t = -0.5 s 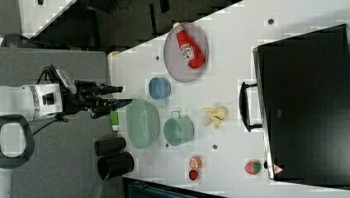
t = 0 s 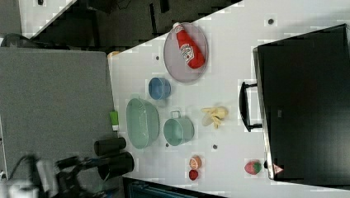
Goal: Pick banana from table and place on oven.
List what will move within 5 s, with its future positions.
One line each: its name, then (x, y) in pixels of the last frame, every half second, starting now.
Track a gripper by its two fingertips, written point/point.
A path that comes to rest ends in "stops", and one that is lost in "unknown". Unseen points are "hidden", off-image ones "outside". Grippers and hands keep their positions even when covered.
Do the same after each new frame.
peeled yellow toy banana: (215, 116) (215, 116) (215, 116) (215, 116) (215, 116) (195, 114) (172, 112) (149, 110) (169, 115) (213, 115) (269, 110)
black robot gripper: (109, 160)/(118, 190) (142, 140)/(152, 165) (175, 120)/(187, 140) (191, 102)/(205, 119) (207, 113)/(221, 129) (189, 113)/(201, 128) (165, 111)/(174, 124) (140, 110)/(148, 121) (158, 112)/(166, 125) (203, 113)/(212, 124) (262, 109)/(272, 116)

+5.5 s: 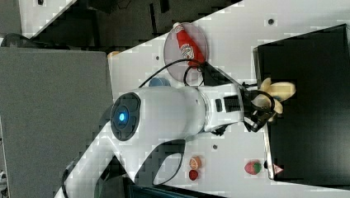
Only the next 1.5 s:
peeled yellow toy banana: (273, 95) (284, 98) (287, 98) (287, 98)
black robot gripper: (269, 95)/(280, 100) (252, 101)/(269, 124) (178, 111)/(197, 137) (108, 120)/(128, 143)

